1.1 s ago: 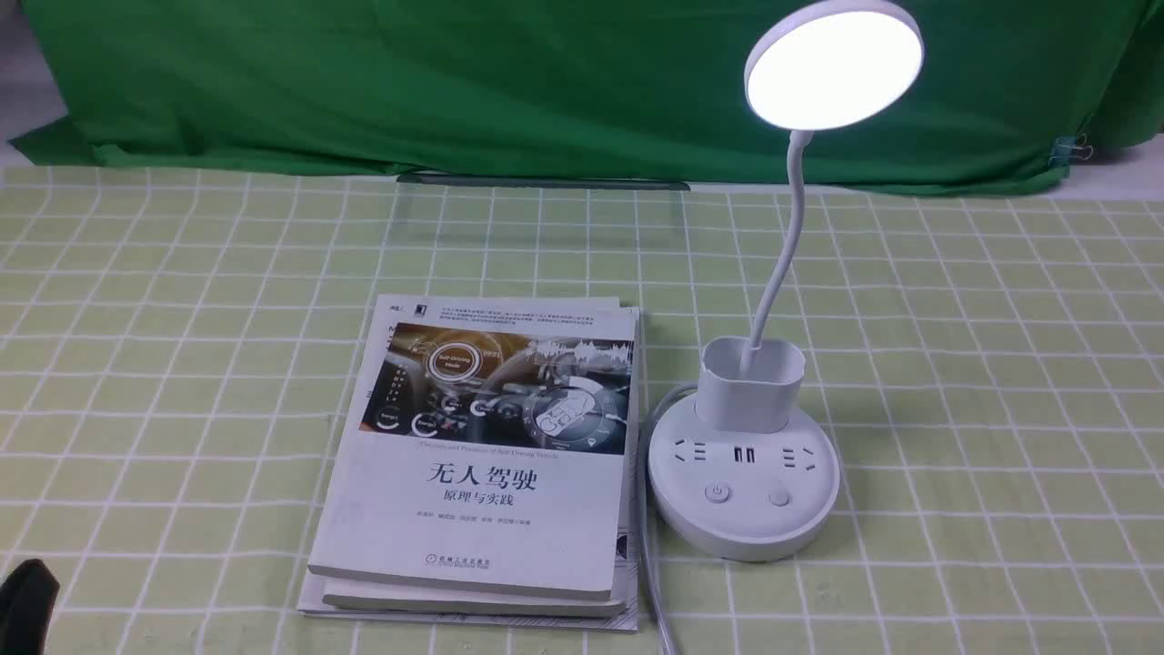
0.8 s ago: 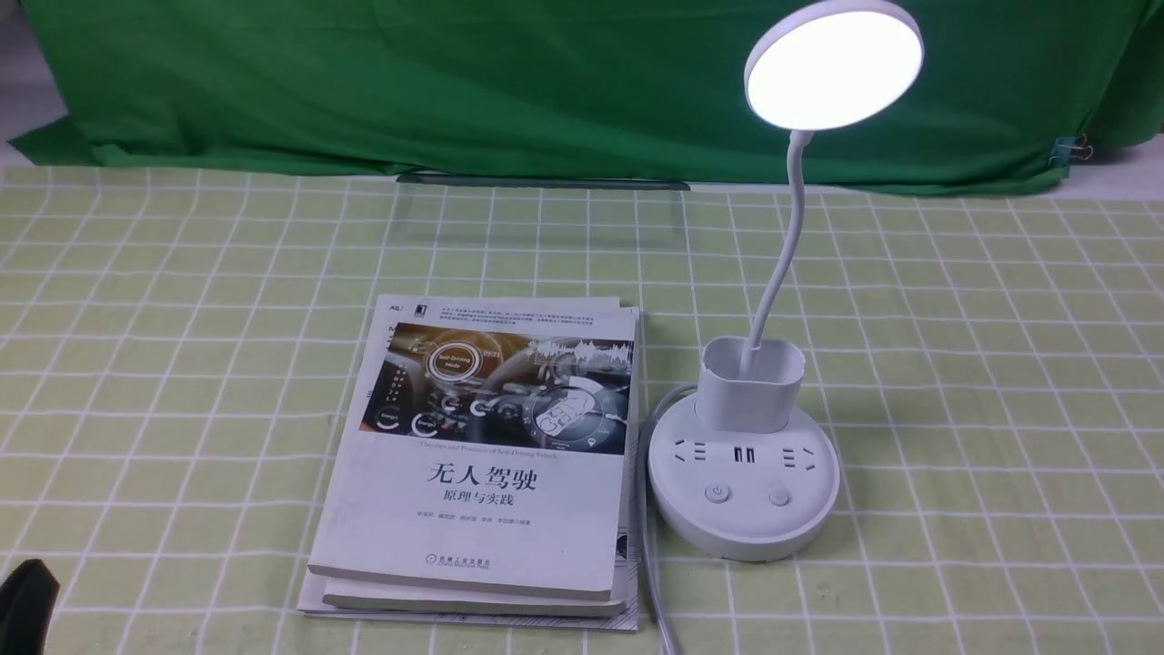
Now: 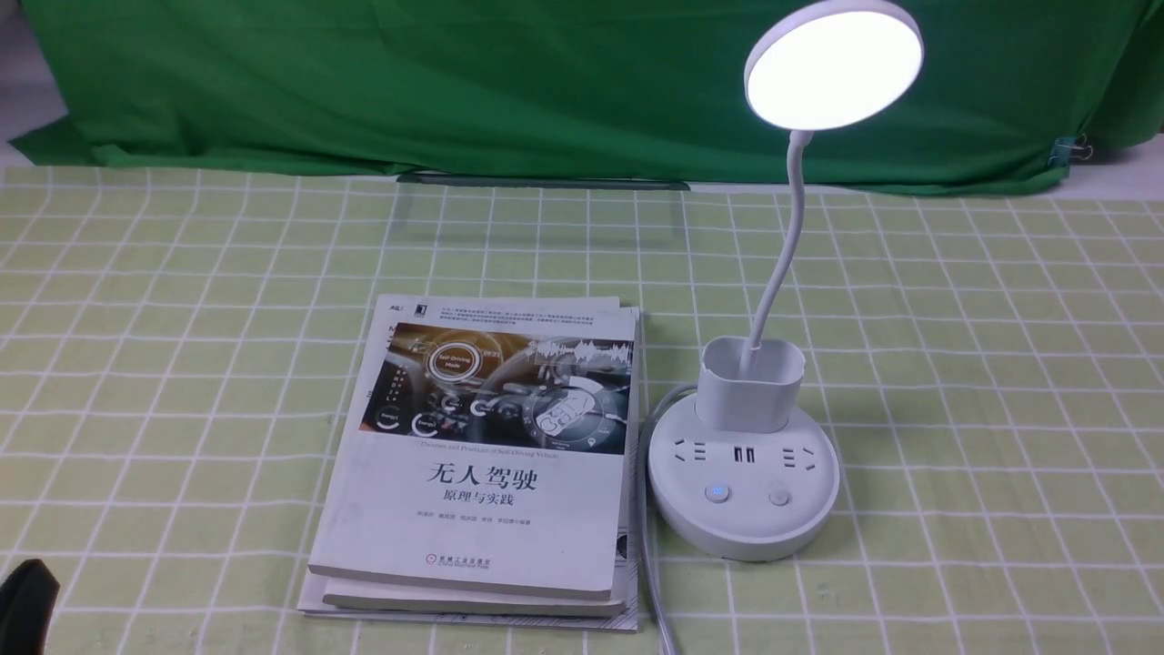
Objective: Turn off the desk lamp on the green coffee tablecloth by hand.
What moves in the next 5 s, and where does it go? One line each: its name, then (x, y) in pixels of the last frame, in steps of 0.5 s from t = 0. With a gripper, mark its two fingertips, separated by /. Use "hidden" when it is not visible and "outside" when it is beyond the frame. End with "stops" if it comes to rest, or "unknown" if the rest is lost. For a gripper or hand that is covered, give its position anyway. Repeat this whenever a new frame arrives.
robot's right gripper: outside outside outside (1014, 466)/(1021, 465) (765, 442)/(770, 439) (747, 447)/(752, 444) (757, 427)/(762, 424) (753, 460)/(758, 457) (757, 426)/(763, 423) (767, 412)/(772, 410) (937, 495)/(945, 491)

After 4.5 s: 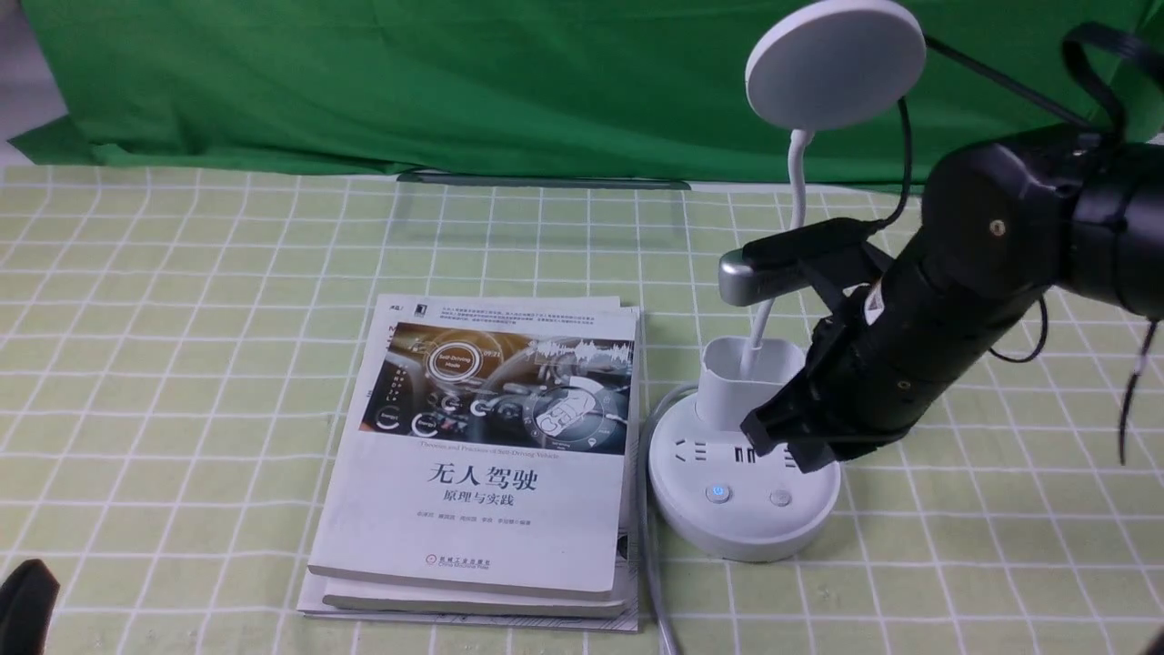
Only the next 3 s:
robot's right gripper: (775, 414)/(781, 412) (943, 491)/(950, 487) (1075, 430)/(1082, 427) outside outside stops

